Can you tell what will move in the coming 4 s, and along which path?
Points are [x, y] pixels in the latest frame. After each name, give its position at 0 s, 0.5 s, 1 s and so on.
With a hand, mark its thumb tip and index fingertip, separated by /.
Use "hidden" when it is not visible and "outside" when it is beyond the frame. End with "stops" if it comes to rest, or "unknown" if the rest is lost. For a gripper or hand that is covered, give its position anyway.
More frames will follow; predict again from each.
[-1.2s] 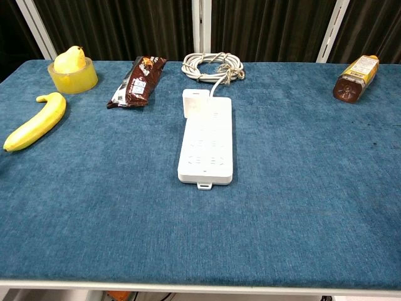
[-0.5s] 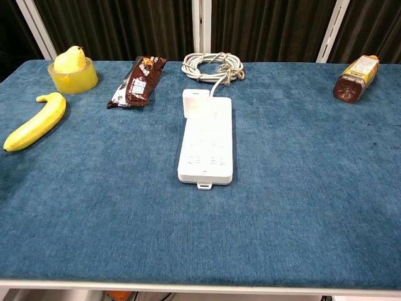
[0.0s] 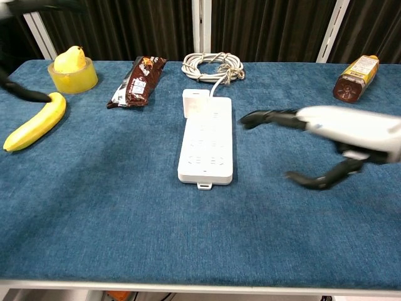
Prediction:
white charger plug: [196, 103] [196, 104] [195, 104] [194, 104] [193, 104] [192, 102] [190, 95] [177, 81] [145, 111]
left robot hand: [50, 99]/[83, 9] [153, 109]/[189, 61] [191, 123]/[220, 87] [197, 120]/[214, 100] [199, 114]/[207, 101] [199, 109]/[206, 97] [197, 101]/[203, 88] [182, 87]/[192, 66] [143, 114]/[166, 77]
right robot hand: [287, 174]/[241, 122] [237, 186]/[195, 142] [230, 192]/[190, 151] [228, 193]/[190, 153] [227, 194]/[190, 154] [228, 194]/[191, 154] [230, 194]/[193, 153] [247, 183]/[211, 139] [303, 145]/[266, 93]

